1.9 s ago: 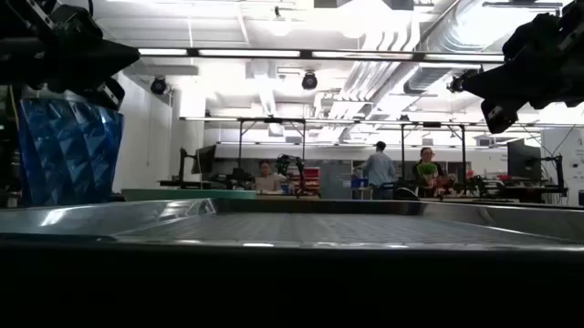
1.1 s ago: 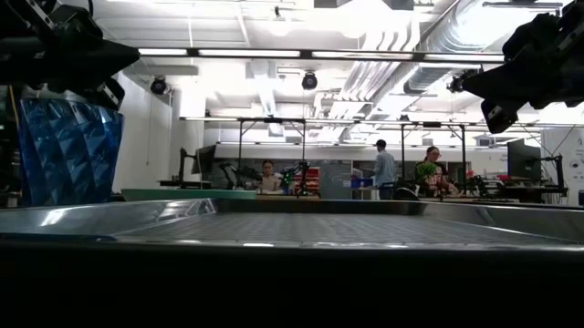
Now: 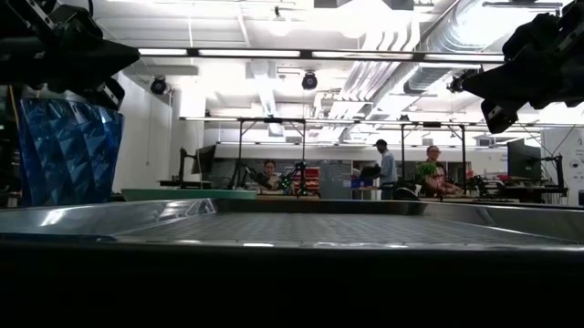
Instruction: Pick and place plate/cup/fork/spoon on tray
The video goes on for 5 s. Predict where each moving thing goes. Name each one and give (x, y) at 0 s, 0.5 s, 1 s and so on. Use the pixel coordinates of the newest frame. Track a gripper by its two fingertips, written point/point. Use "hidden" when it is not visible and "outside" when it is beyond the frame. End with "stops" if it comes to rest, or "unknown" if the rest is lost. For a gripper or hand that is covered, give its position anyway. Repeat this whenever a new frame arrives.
robot's left gripper: (138, 57)/(138, 56) (138, 56)/(138, 56) (138, 57)/(138, 56) (138, 57)/(138, 56) (138, 56)/(138, 56) (138, 57)/(138, 56) (139, 55)/(139, 55) (163, 48)/(162, 38) (176, 133)/(185, 119) (169, 185)/(164, 186) (168, 204)/(161, 207)

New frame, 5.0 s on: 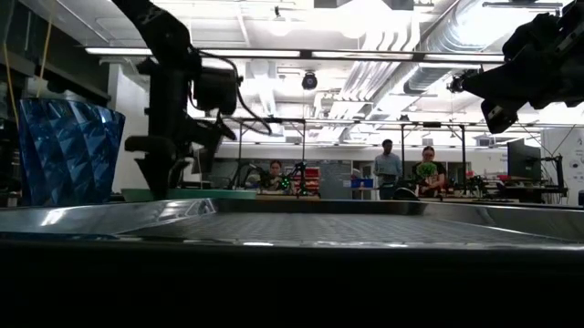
teal plate: (189, 197) (186, 181) (272, 82) (325, 66) (348, 107) (372, 148) (386, 172) (384, 173) (378, 173) (372, 174) (373, 209)
robot's left gripper: (168, 204)/(161, 207) (181, 176)/(181, 176) (259, 51)/(259, 51) (270, 40)/(270, 40) (299, 121)/(299, 121) (267, 185)/(262, 186) (270, 184)/(263, 185) (269, 184)/(262, 185) (264, 185)/(257, 186) (272, 186)/(265, 187) (267, 187)/(238, 190)

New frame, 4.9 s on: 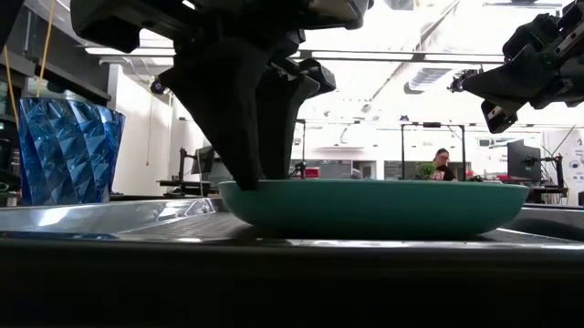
blue faceted cup: (70, 157) (70, 157) (70, 157) (70, 157) (70, 157) (70, 157) (70, 157) (70, 157) (70, 157) (63, 156) (57, 152)
robot's left gripper: (275, 186)/(250, 189) (229, 134)/(193, 127) outside outside outside (182, 14)/outside (110, 97)/(97, 91) (100, 128)/(86, 123) (93, 151)/(76, 149) (91, 152)/(78, 151) (85, 150)/(84, 150)

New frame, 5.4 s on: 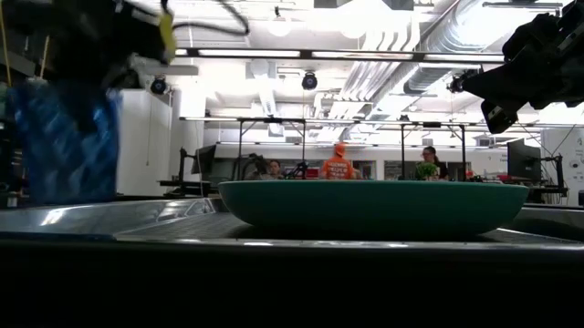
blue faceted cup: (68, 145) (138, 137) (208, 128) (241, 144) (247, 162) (250, 168) stops
robot's left gripper: (99, 133)/(99, 133) (197, 62)/(197, 62) (235, 92)/(235, 92) (245, 139)/(245, 139) (248, 154)/(248, 154) (249, 155)/(249, 154) (248, 155)/(249, 154) (247, 155)/(249, 153) (241, 126)/(244, 121) outside outside

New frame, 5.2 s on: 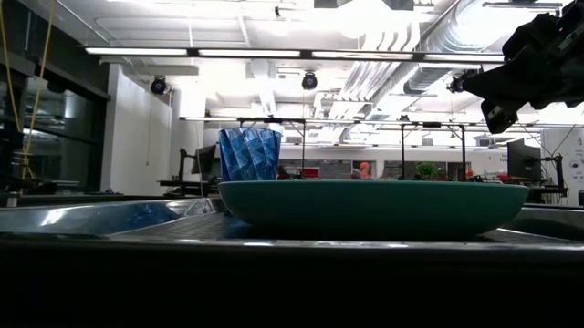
robot's right gripper: (463, 86)/(463, 86) (463, 86)/(463, 86) (463, 86)/(463, 86) (457, 75)/(457, 76) (466, 11)/(466, 11) outside/(431, 6) (402, 31)/(409, 52) (539, 110)/(563, 122) outside outside outside

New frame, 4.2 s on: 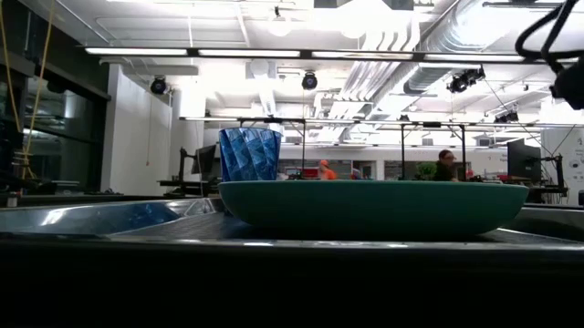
yellow-handled fork: hidden hidden hidden hidden hidden hidden hidden hidden hidden (244, 8) (205, 3)
robot's left gripper: outside outside outside outside outside outside outside outside outside (261, 15)/(261, 12) (183, 5)/(183, 1)
robot's right gripper: outside outside outside outside outside outside outside outside outside outside outside/(322, 4)

